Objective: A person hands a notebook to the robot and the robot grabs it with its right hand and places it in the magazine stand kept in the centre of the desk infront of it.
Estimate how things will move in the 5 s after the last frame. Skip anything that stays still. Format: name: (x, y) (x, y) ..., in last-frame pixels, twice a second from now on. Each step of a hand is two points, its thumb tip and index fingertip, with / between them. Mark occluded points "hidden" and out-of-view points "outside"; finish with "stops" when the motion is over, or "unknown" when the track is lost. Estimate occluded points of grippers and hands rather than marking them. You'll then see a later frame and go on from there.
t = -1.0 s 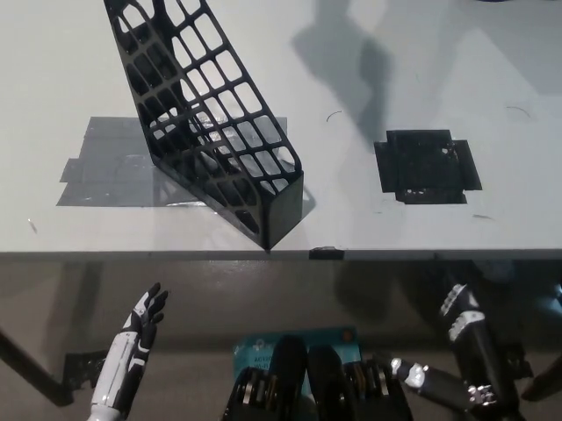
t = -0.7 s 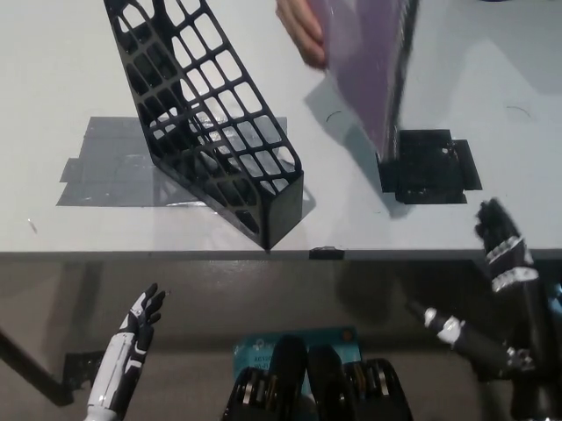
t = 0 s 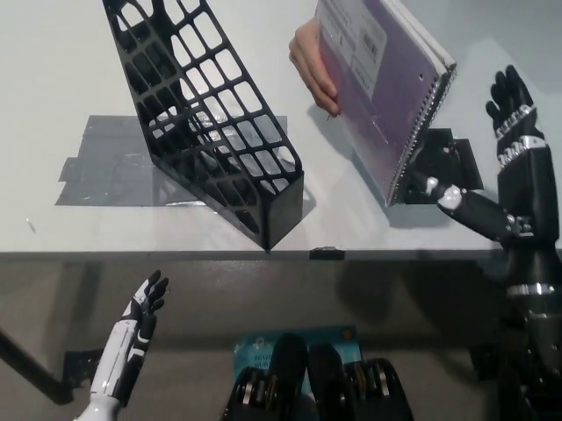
purple spiral notebook: (385, 85) (401, 85) (379, 61) (373, 62) (372, 71) (388, 68) (417, 16) (368, 3) (283, 8) (267, 14) (268, 17)
left robot hand: (162, 302)/(159, 271) (164, 303)/(162, 272) (164, 303)/(162, 272) (165, 302)/(161, 271) (167, 303)/(163, 273) (169, 305)/(165, 274) (172, 305)/(169, 275) (173, 305)/(170, 275) (173, 304)/(171, 274) (173, 302)/(171, 273) (173, 300)/(171, 270)
right robot hand: (411, 174)/(510, 67) (365, 125)/(450, 21) (337, 74)/(413, 11) (346, 70)/(402, 24) (349, 75)/(399, 37) (377, 64)/(415, 42) outside outside outside (289, 0)/(328, 0) (286, 0)/(325, 0)
human hand: (357, 61)/(337, 98) (367, 63)/(350, 99) (343, 46)/(326, 82) (333, 52)/(315, 89) (329, 66)/(311, 103) outside outside outside outside outside outside

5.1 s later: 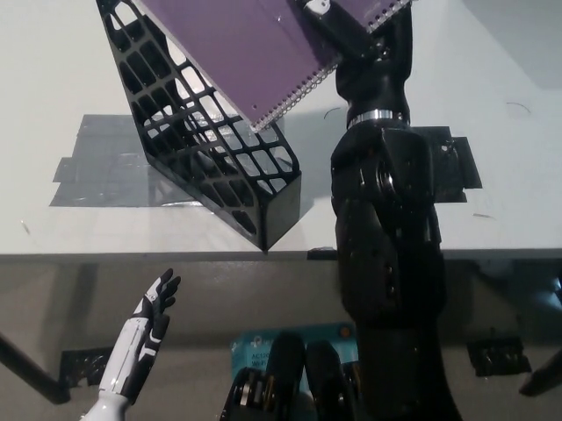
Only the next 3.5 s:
purple spiral notebook: (268, 18) (274, 20) (272, 58) (251, 70) (226, 85) (193, 104) (188, 108) (191, 110)
left robot hand: (173, 299)/(171, 269) (174, 299)/(171, 269) (177, 308)/(173, 276) (176, 304)/(173, 273) (178, 301)/(175, 269) (183, 302)/(178, 269) (185, 298)/(180, 265) (184, 292)/(182, 261)
right robot hand: (285, 0)/(325, 0) (289, 0)/(328, 0) (262, 40)/(301, 26) (241, 53)/(287, 32) (216, 70)/(277, 29) (187, 119)/(257, 16) (231, 111)/(311, 2) (375, 168)/(486, 11)

